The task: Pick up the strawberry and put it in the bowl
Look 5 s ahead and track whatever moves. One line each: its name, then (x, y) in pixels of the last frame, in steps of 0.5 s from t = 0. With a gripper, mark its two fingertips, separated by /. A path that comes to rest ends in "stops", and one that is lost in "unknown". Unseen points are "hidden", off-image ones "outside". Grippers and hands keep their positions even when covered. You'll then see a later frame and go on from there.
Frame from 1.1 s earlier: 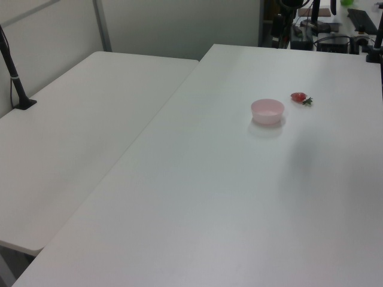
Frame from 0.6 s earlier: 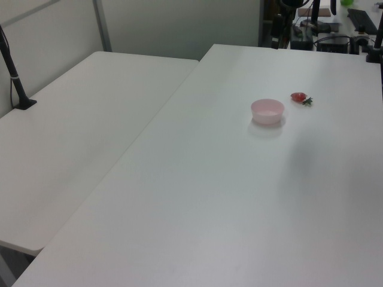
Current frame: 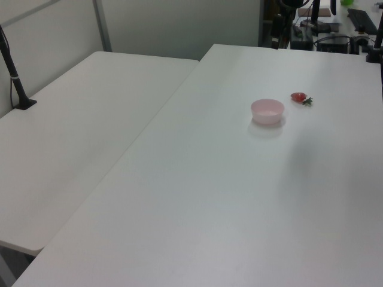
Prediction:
red strawberry: (299, 97) (299, 97) (299, 97) (299, 97) (299, 97) (299, 96) (300, 95) (292, 88) (279, 93) (272, 107) (268, 111)
gripper: (284, 38)/(275, 49) (286, 40)/(277, 51) (305, 42)/(293, 52) (305, 75)/(291, 85) (303, 90)/(288, 99) (310, 93)/(296, 102) (305, 97)/(297, 102) (299, 90)/(292, 94) (282, 97)/(275, 101) (277, 101)/(268, 106) (271, 85)/(254, 92)

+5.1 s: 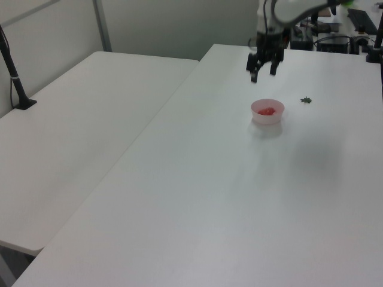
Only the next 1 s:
gripper: (272, 77)/(255, 83) (295, 39)/(278, 45) (295, 32)/(282, 39)

